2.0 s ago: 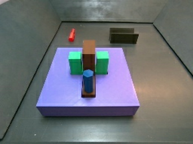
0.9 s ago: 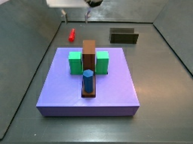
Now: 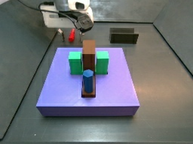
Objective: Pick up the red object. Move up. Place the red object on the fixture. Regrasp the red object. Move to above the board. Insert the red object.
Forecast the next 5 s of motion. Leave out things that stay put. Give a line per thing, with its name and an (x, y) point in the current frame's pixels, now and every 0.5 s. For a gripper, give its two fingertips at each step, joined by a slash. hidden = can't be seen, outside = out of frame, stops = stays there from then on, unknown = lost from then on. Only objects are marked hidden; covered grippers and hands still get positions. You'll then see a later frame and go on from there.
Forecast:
red peg: (72, 35) (72, 36) (71, 36) (70, 33) (69, 30) (66, 24) (73, 24) (81, 21) (88, 18) (94, 16) (100, 14)
gripper: (81, 40)/(64, 40) (77, 40)/(67, 40) (74, 40)/(67, 40) (73, 39)/(66, 39) (72, 39)/(64, 38) (70, 28)/(62, 28) (76, 28)/(69, 27) (85, 25)/(77, 23) (92, 18)/(84, 17) (98, 15)/(90, 14) (104, 13)/(95, 12)

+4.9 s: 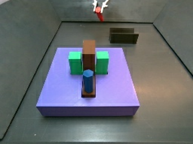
red peg: (99, 14) (104, 15) (110, 17) (117, 19) (124, 21) (125, 22) (123, 27) (123, 29) stops
gripper: (103, 13)/(94, 12) (107, 13)/(98, 12) (114, 16)/(105, 15) (121, 19)/(112, 18) (129, 21)/(120, 20) (130, 21)/(121, 21) (128, 27)/(120, 27) (131, 30)/(115, 29) (133, 30)/(114, 29) (134, 21)/(115, 20) (141, 8)/(120, 8)

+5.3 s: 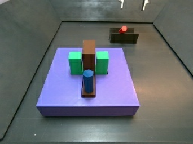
gripper: (142, 10)/(122, 8) (143, 11)/(124, 8) (143, 11)/(124, 7) (142, 10)/(123, 7) (141, 11)/(122, 13) (135, 16)/(115, 20) (133, 25)/(114, 26) (131, 31)/(113, 32) (131, 30)/(112, 31) (126, 31)/(118, 31) (125, 29)/(117, 29)

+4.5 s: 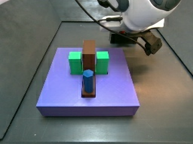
red peg: (123, 30) (123, 29) (123, 27) (124, 11) hidden hidden hidden hidden hidden (96, 13) (96, 26)
gripper: (126, 31)/(118, 31) (125, 29)/(117, 29) (125, 29)/(117, 30) (130, 6)/(120, 6) outside outside outside outside outside (106, 7)/(90, 5) (104, 24)/(90, 23)

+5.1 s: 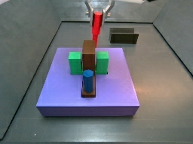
red peg: (96, 29) (95, 32) (92, 35) (89, 35) (89, 36) (90, 36) (92, 36) (92, 36) (91, 36) (91, 36) (90, 36)
gripper: (103, 26)/(90, 24) (102, 31)/(89, 30) (99, 31)/(86, 31) (96, 31)/(83, 31) (95, 33)/(82, 32) (96, 33)/(83, 32) (97, 32)/(84, 32) (98, 32)/(86, 32) (98, 32)/(85, 32) (96, 32)/(83, 32) (96, 32)/(83, 32)

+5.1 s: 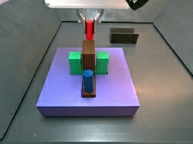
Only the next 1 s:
red peg: (90, 36) (90, 40) (90, 45)
gripper: (96, 32)/(83, 32) (95, 35)/(83, 35) (97, 39)/(85, 40)

